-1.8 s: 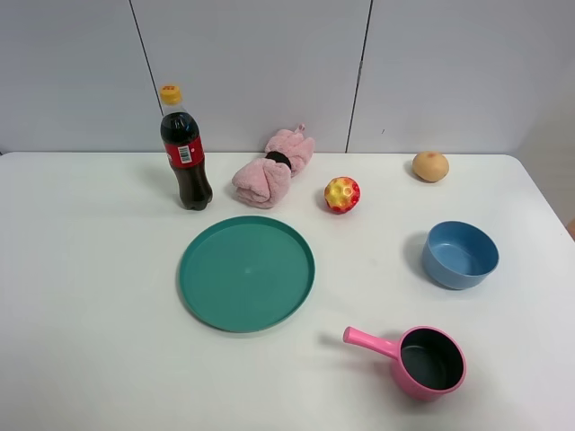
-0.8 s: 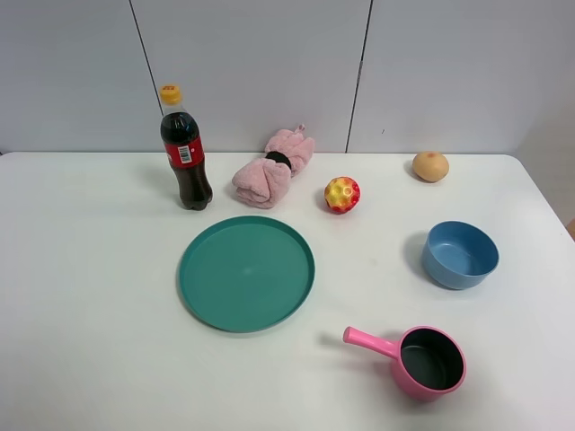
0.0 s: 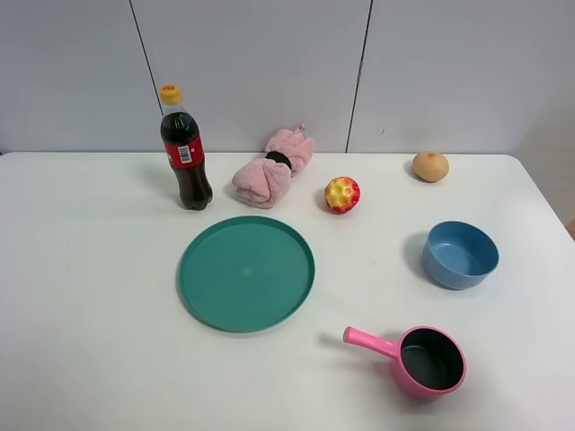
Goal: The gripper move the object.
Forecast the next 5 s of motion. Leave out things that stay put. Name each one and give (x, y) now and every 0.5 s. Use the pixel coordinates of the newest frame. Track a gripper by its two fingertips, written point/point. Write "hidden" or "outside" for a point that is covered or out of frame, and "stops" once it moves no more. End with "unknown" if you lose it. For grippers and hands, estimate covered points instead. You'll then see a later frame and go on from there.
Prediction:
black robot gripper: outside outside (39, 136)/(42, 135) (122, 134)/(126, 132) (205, 131)/(210, 129) (235, 116)/(247, 114) (245, 111)/(267, 110) (254, 132)/(283, 135) (261, 153)/(297, 160) (259, 160)/(295, 169) (258, 164)/(291, 174)

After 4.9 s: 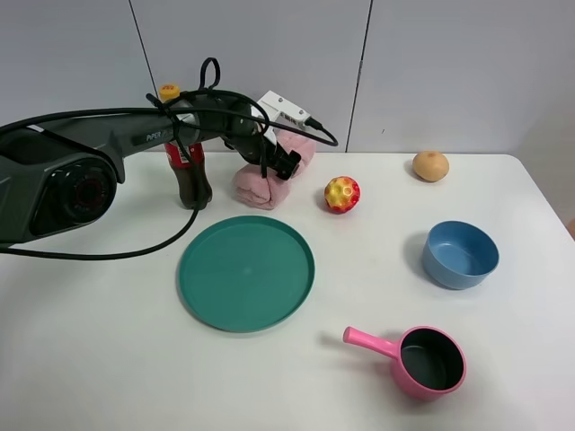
rolled pink towel with black band: (274, 168) (273, 168) (272, 169) (276, 111) (359, 76) (401, 119) (413, 177) (388, 218) (379, 243) (394, 246) (389, 256)
black robot gripper: (257, 163)/(292, 173) (261, 167)/(288, 176) (266, 171)/(285, 179) (269, 115)/(289, 122) (351, 84)/(379, 91) (391, 120)/(422, 123) (402, 172)/(433, 169) (379, 214)/(408, 212) (370, 242)/(399, 241) (383, 248)/(414, 248) (376, 258)/(408, 256)

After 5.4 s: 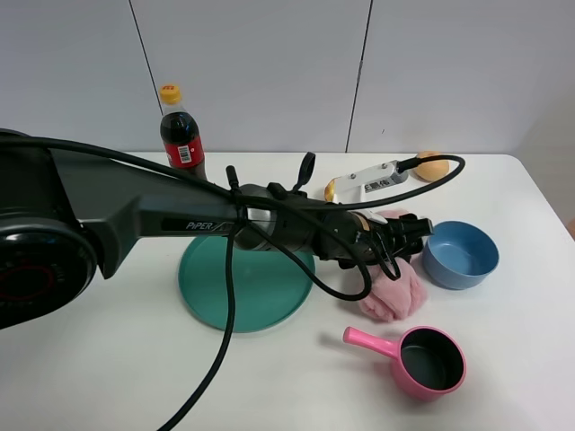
black robot gripper: (368, 257)/(415, 251) (366, 253)/(421, 246) (384, 191)/(429, 182) (309, 97)/(334, 85) (199, 39)/(226, 27) outside outside outside outside outside outside

